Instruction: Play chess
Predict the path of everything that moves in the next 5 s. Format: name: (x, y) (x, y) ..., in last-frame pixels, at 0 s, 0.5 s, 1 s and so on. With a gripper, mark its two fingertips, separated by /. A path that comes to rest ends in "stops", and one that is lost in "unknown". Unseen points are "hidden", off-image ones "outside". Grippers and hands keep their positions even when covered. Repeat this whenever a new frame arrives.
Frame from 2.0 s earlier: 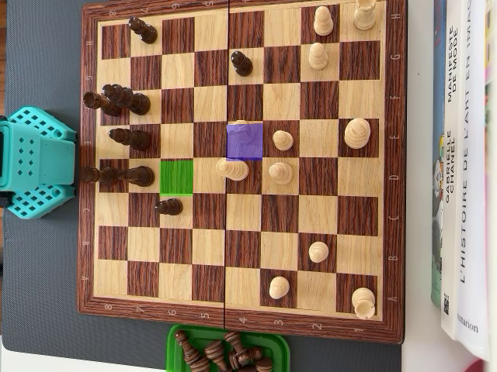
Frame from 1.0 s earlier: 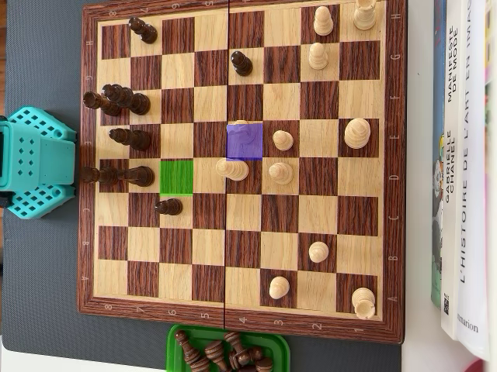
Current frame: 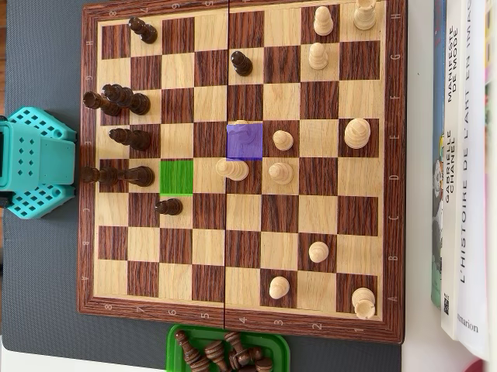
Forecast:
gripper: outside outside outside outside outside outside outside outside/(78, 28) (207, 79)/(209, 98) (189, 100)/(191, 116) (201, 101)/(203, 117)

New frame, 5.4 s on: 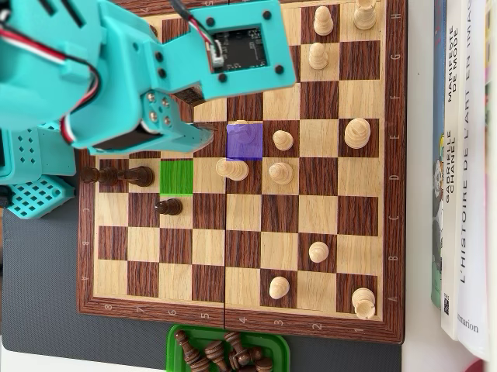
white chess knight: (242, 133) (242, 133) (242, 133) (242, 133) (242, 133) (242, 133) (242, 133) (242, 133) (243, 132) (241, 130) (219, 131)
gripper: (205, 101)/(208, 117) (222, 101)/(225, 115) (237, 104)/(239, 119) (243, 116)/(245, 130) (242, 121)/(245, 135) (242, 121)/(244, 129) (242, 121)/(242, 121) (242, 121)/(242, 121) (242, 121)/(242, 121) (242, 119)/(242, 119) (215, 118)/(215, 118)

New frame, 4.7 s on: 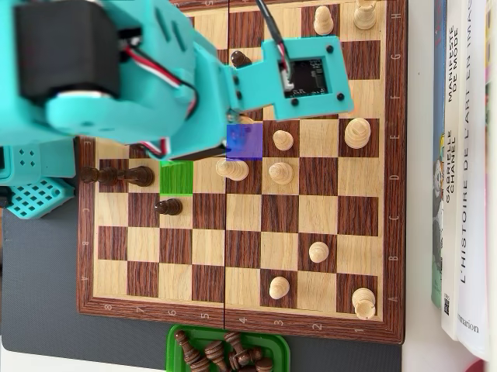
white chess knight: (239, 128) (205, 133) (169, 164) (161, 175) (157, 181) (159, 180) (164, 179) (166, 178) (166, 177) stops
gripper: (241, 117)/(241, 117) (203, 123)/(203, 123) (175, 147)/(175, 147) (163, 167)/(163, 167) (157, 167)/(157, 167) (164, 168)/(164, 168) (164, 168)/(164, 168) (165, 168)/(165, 168) (167, 167)/(167, 167) (167, 166)/(167, 171) (168, 166)/(168, 175)

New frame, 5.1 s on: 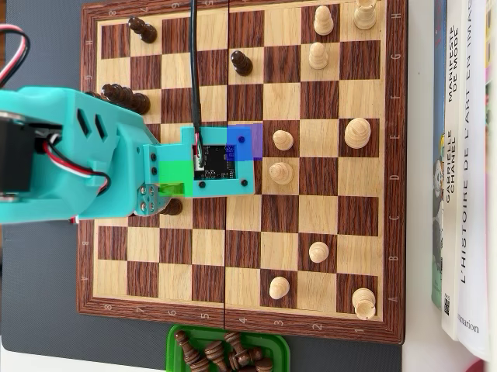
gripper: (168, 166)/(168, 176) (173, 162)/(173, 172) (189, 162)/(189, 174) (205, 157)/(205, 172) (185, 133)/(184, 151) (104, 82)/(101, 107) outside outside outside outside outside

